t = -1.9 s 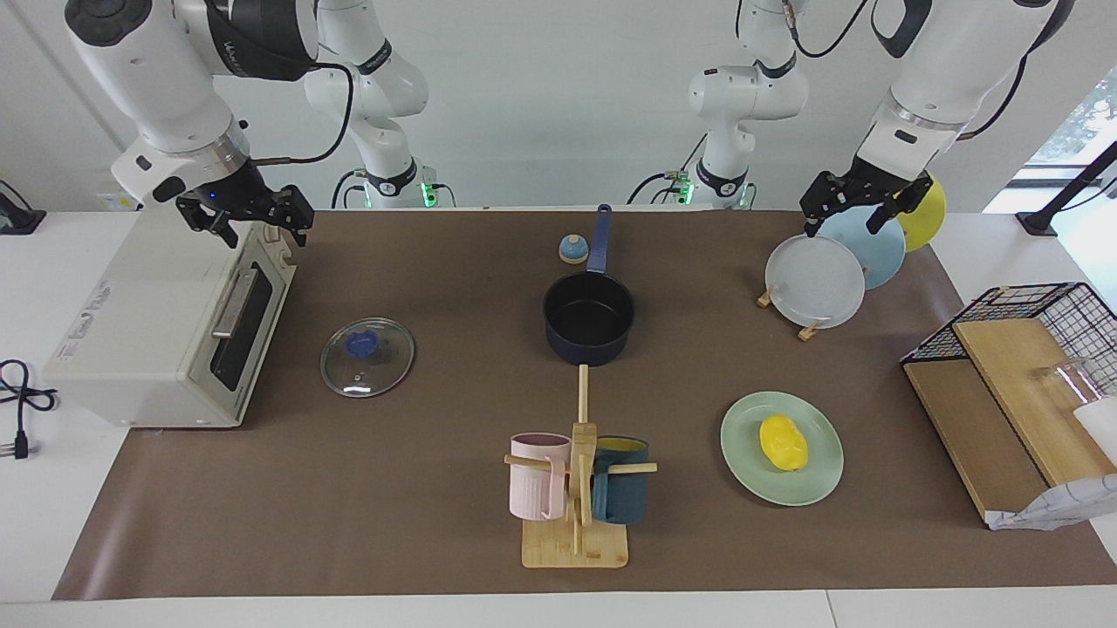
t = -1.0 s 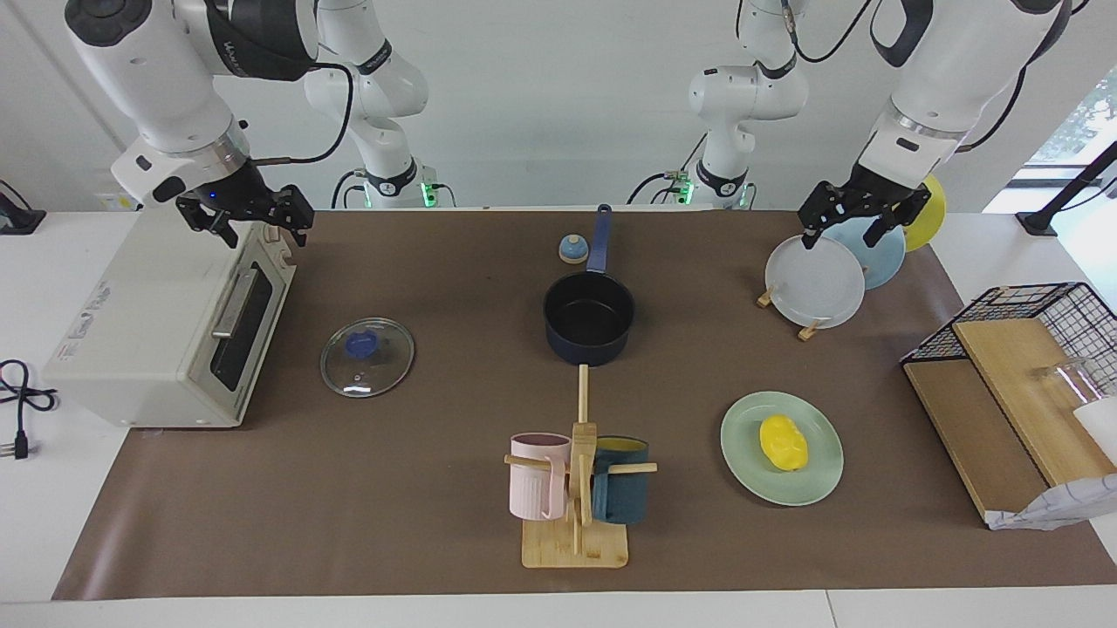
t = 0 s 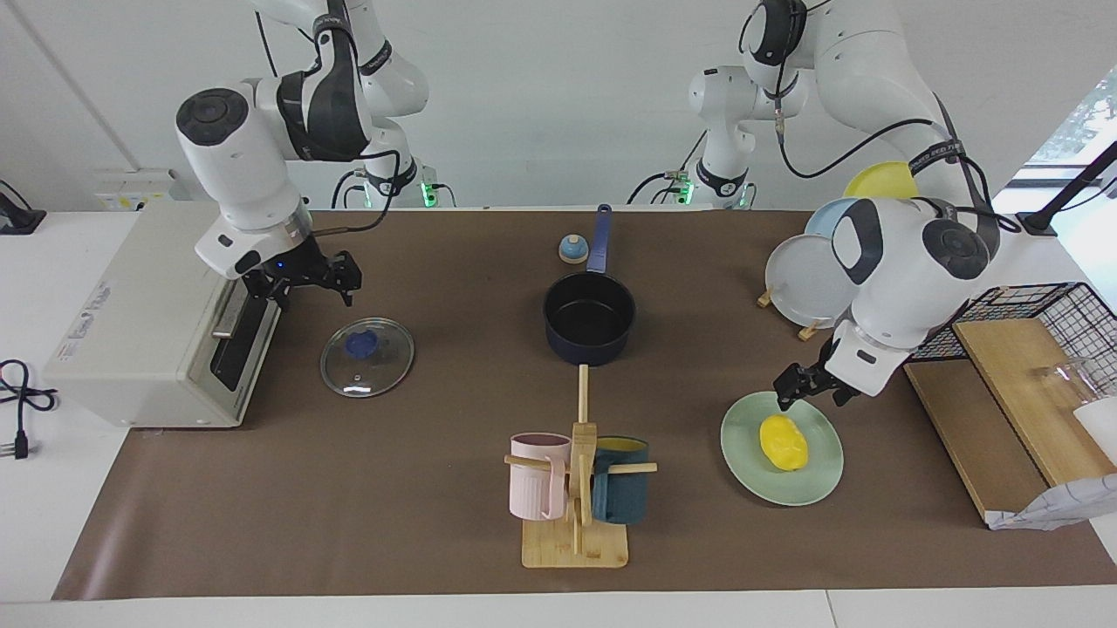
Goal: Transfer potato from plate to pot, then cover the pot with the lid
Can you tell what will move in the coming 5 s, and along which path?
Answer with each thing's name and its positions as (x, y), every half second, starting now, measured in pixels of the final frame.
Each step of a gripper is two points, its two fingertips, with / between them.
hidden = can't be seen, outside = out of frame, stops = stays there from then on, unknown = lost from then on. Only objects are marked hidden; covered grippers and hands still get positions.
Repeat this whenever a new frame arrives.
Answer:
yellow potato: (784, 443) (784, 443) (784, 443) (784, 443) (789, 444) (772, 390) (724, 322) (618, 313) (595, 309) stops
glass lid with blue knob: (366, 358) (366, 358) (366, 358) (366, 358) (366, 358) (370, 357) (375, 353) (376, 333) (365, 309) stops
robot's left gripper: (786, 406)/(837, 401) (779, 443)/(831, 438) (774, 450)/(825, 446) (769, 452)/(819, 448) (775, 453)/(810, 450) (779, 424)/(815, 420) (702, 326)/(739, 321) (590, 320)/(624, 318) (576, 315)/(607, 314) stops
robot's right gripper: (288, 308)/(346, 303) (321, 348)/(373, 342) (332, 346)/(381, 341) (337, 347)/(383, 342) (343, 347)/(381, 343) (346, 348)/(379, 344) (351, 344)/(386, 338) (352, 321)/(391, 313) (340, 296)/(380, 288) stops

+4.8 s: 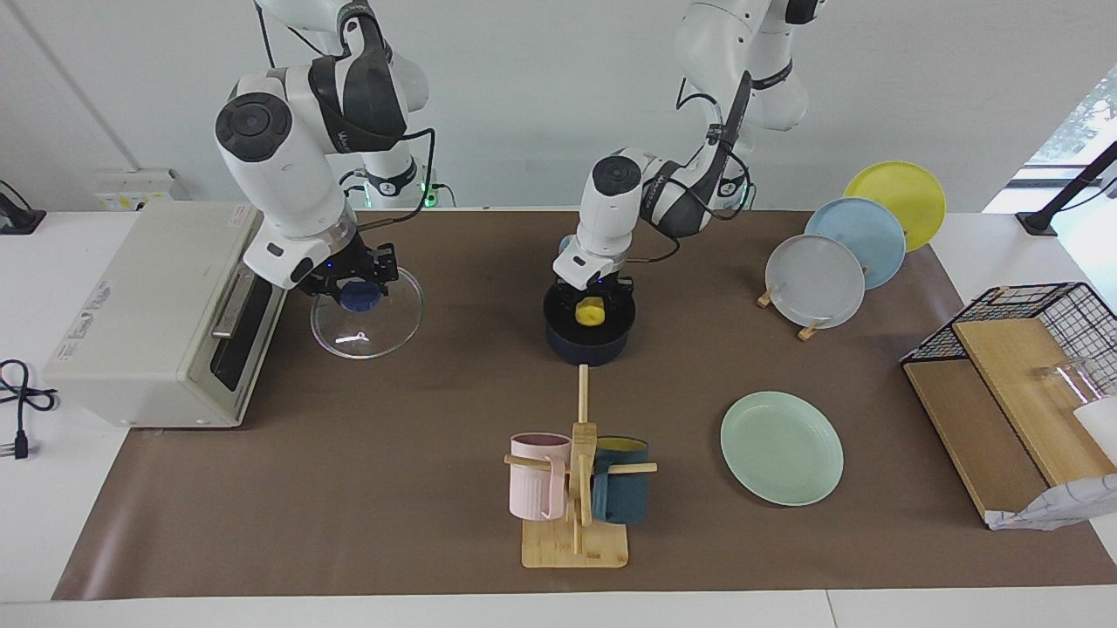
glass lid with blue knob: (366, 312) (370, 312) (375, 312) (463, 304) (561, 306) (590, 307) stops
robot's left gripper: (571, 315)/(602, 315) (565, 313)/(609, 313) (598, 316)/(646, 314) (736, 288)/(791, 285) (816, 256)/(873, 254) (808, 249)/(867, 248) (803, 242)/(863, 241) (801, 231)/(861, 230) stops
robot's right gripper: (343, 299)/(383, 292) (346, 299)/(386, 292) (351, 299)/(391, 292) (436, 289)/(475, 285) (549, 290)/(586, 289) (577, 291)/(612, 291) stops

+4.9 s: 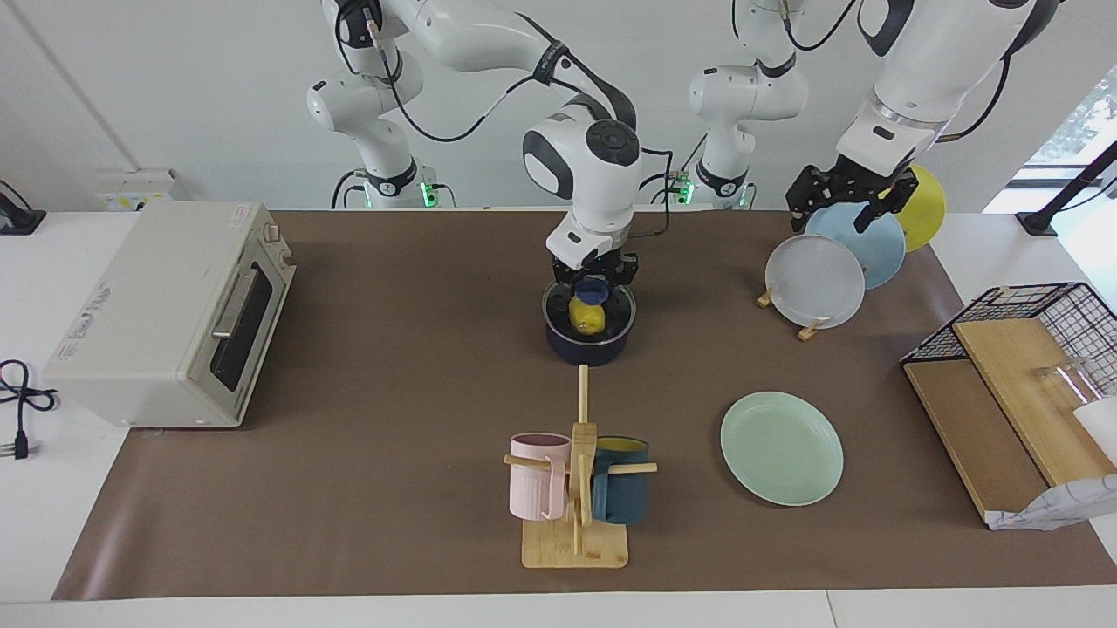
robot's right gripper: (574, 293)/(607, 294) (565, 296)/(612, 298) (539, 291)/(591, 294) (434, 276)/(493, 279) (308, 249)/(372, 248) (272, 243)/(333, 239) (248, 247)/(310, 245) (226, 248)/(288, 247) (227, 247)/(289, 246) (225, 240)/(288, 239) (232, 252)/(293, 250)

